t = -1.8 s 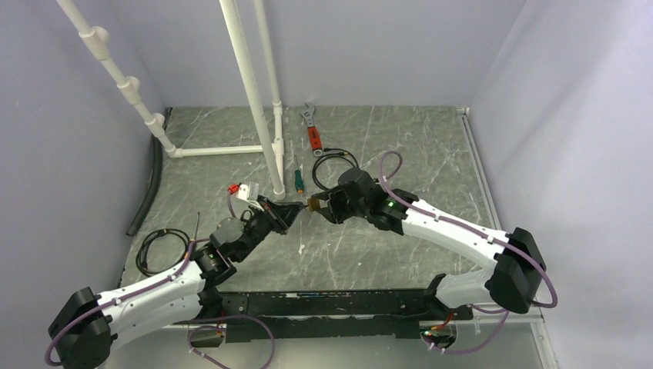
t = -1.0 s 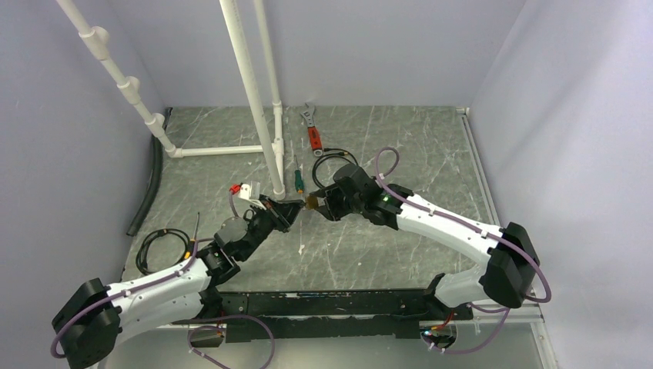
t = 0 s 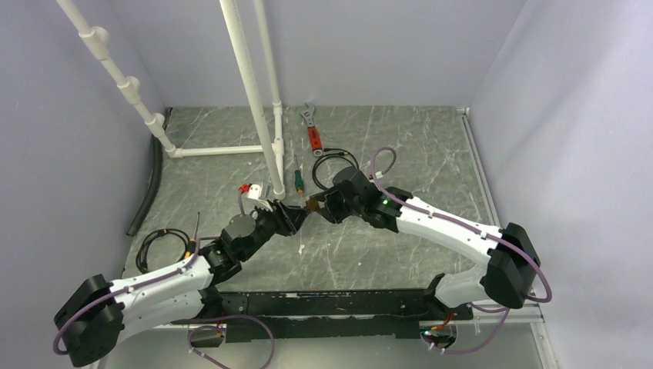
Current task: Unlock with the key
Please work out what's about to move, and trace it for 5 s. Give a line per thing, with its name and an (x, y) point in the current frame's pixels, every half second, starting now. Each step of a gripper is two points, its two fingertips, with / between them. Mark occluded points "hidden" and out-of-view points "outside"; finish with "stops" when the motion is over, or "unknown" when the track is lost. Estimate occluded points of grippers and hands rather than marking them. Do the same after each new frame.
robot's left gripper: (299, 207)/(308, 209) (297, 213)/(305, 217) (303, 221)/(309, 225) (305, 216)/(311, 220) (308, 215)/(311, 218) (306, 214)/(313, 219) (309, 214)/(312, 216) (308, 209)/(310, 211) (309, 210)/(311, 212) (312, 215)/(314, 218) (314, 215)/(316, 217)

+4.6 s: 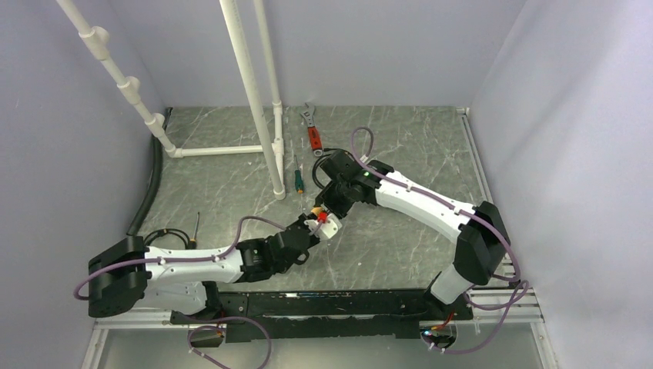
brass padlock: (319, 209) (319, 210) (320, 210) (324, 208) (326, 201) (325, 195) (323, 195) (323, 196) (319, 198) stops
small silver key: (312, 216) (312, 217) (311, 217) (315, 216) (318, 208) (316, 202) (315, 200) (314, 199) (312, 202) stops
robot's left gripper: (313, 216)/(315, 219) (312, 215)/(315, 219) (297, 207)/(321, 233) (281, 201)/(306, 213) (289, 194)/(307, 200) (304, 196)/(317, 200) (309, 193)/(319, 196) (318, 196)/(318, 196) (315, 199)/(315, 199) (315, 204)/(315, 204) (315, 206)/(315, 206)
robot's right gripper: (318, 207)/(326, 215) (315, 207)/(324, 215) (316, 205)/(324, 213) (322, 202)/(330, 209) (323, 194)/(331, 201) (321, 188)/(329, 193) (318, 188)/(325, 193) (317, 190)/(325, 195) (315, 186)/(331, 196) (320, 185)/(333, 194) (317, 190)/(324, 195)

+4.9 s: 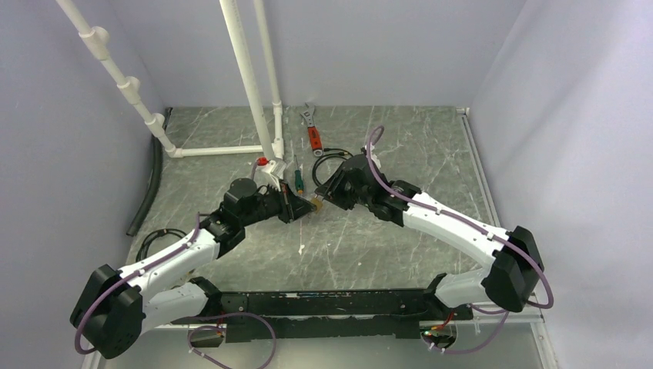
brass padlock: (318, 202) (318, 203) (325, 208) (327, 210) (327, 211) (327, 214) (337, 225) (344, 240) (343, 238) (342, 233) (342, 232)
small silver key: (311, 207) (312, 208) (319, 212) (319, 214) (320, 216) (319, 219) (331, 236) (338, 250) (338, 248) stops
robot's left gripper: (315, 206)/(315, 206) (316, 206)/(316, 206) (325, 213)/(325, 214) (323, 213)/(323, 213) (324, 214)/(324, 214) (322, 212)/(325, 216) (297, 209)/(315, 217) (257, 198)/(286, 203) (245, 205)/(275, 211) stops
robot's right gripper: (318, 191)/(325, 195) (316, 190)/(323, 194) (309, 193)/(309, 193) (310, 191)/(312, 190) (315, 195)/(319, 193) (317, 197)/(318, 197) (333, 212)/(333, 212) (341, 229)/(342, 229) (337, 226)/(337, 226) (326, 213)/(345, 217) (336, 198)/(360, 200)

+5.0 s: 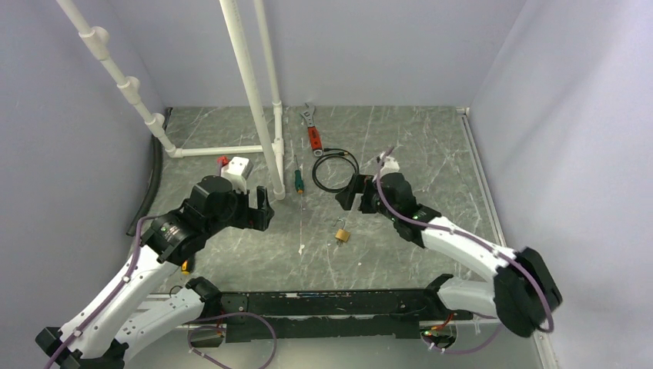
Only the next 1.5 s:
robot's left gripper: (242, 205)/(272, 211) (227, 202)/(259, 204) (206, 203)/(237, 195) (196, 195)/(224, 190)
robot's right gripper: (337, 196)/(361, 197) (361, 188)/(386, 185) (374, 193)/(397, 189) (373, 197)/(397, 195)

